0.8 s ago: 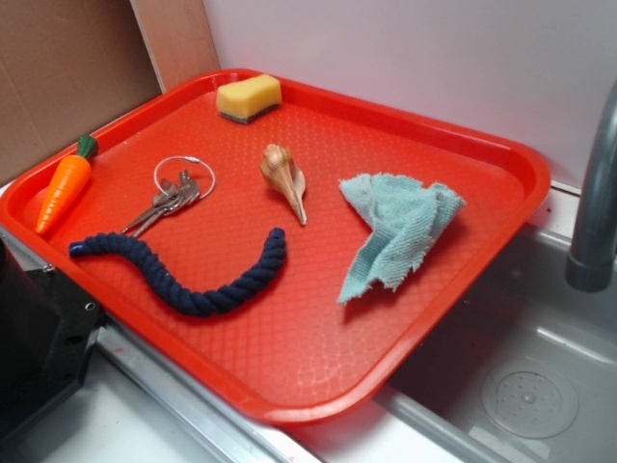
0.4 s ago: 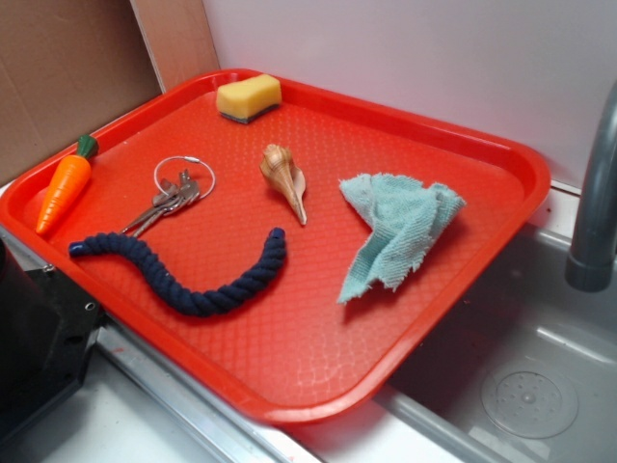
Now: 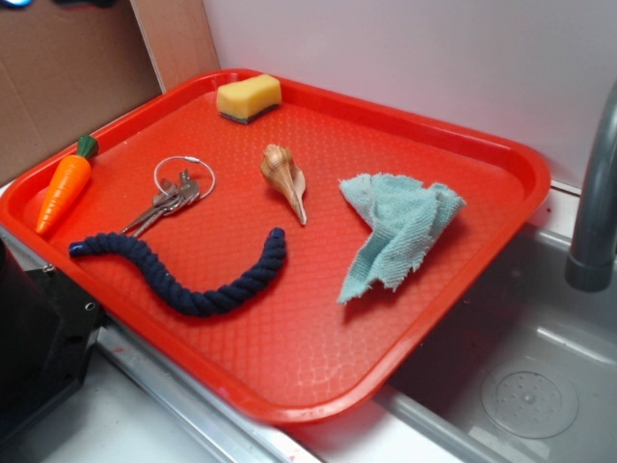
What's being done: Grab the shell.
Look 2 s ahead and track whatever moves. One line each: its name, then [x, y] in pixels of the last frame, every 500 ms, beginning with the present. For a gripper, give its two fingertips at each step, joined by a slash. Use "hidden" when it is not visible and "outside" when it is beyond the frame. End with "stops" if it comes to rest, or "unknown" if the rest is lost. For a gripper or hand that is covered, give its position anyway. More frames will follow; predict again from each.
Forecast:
robot's right gripper: [31, 10]/[103, 5] [158, 89]/[243, 56] [250, 155]/[323, 125] [259, 195]/[328, 173] [269, 194]/[320, 177]

